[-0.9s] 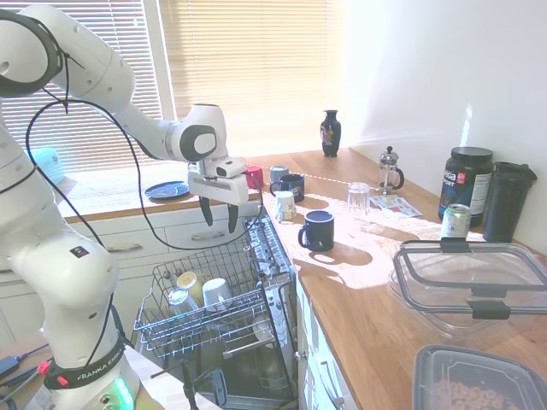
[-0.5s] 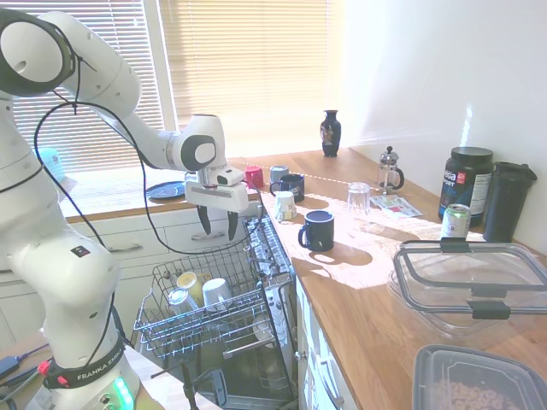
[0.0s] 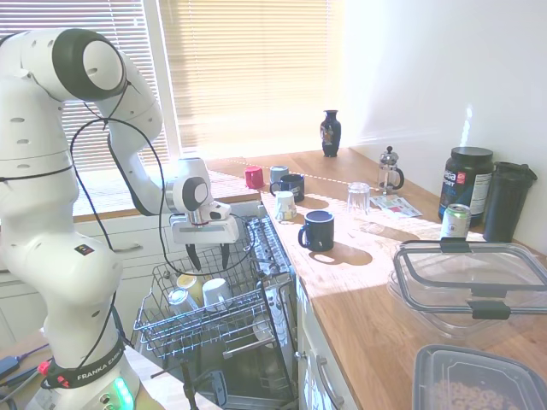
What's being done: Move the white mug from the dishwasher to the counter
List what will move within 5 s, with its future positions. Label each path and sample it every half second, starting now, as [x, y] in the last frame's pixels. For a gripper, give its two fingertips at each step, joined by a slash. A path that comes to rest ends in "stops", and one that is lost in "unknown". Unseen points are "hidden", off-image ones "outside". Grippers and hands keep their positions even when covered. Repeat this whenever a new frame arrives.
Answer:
white mug: [217, 295] [217, 295] [217, 295] [219, 295] [221, 294] [220, 295] [218, 288] [217, 277] [217, 265] [219, 243] [209, 207]
robot gripper: [199, 271]/[225, 270] [203, 286]/[228, 281] [206, 300]/[231, 291] [209, 307]/[234, 299] [213, 310]/[234, 304] [219, 309]/[232, 305] [220, 301]/[229, 299] [217, 290]/[225, 289] [214, 280]/[221, 278] [215, 258]/[220, 257] [203, 221]/[210, 220]

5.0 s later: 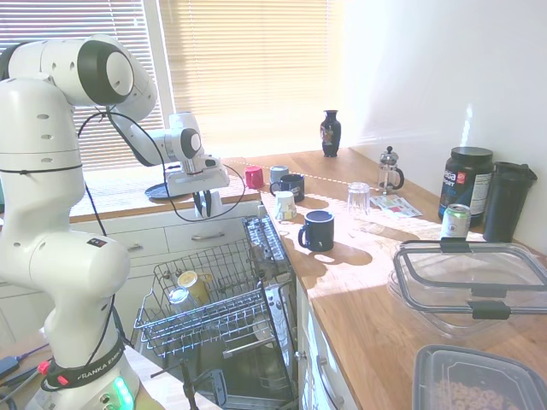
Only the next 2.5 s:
white mug: [208, 203] [234, 199] [254, 211] [273, 216] [289, 214] [297, 214]
robot gripper: [202, 218]/[209, 216] [225, 213]/[232, 213] [241, 224]/[249, 226] [257, 229]/[265, 231] [275, 225]/[283, 228] [284, 225]/[291, 229]

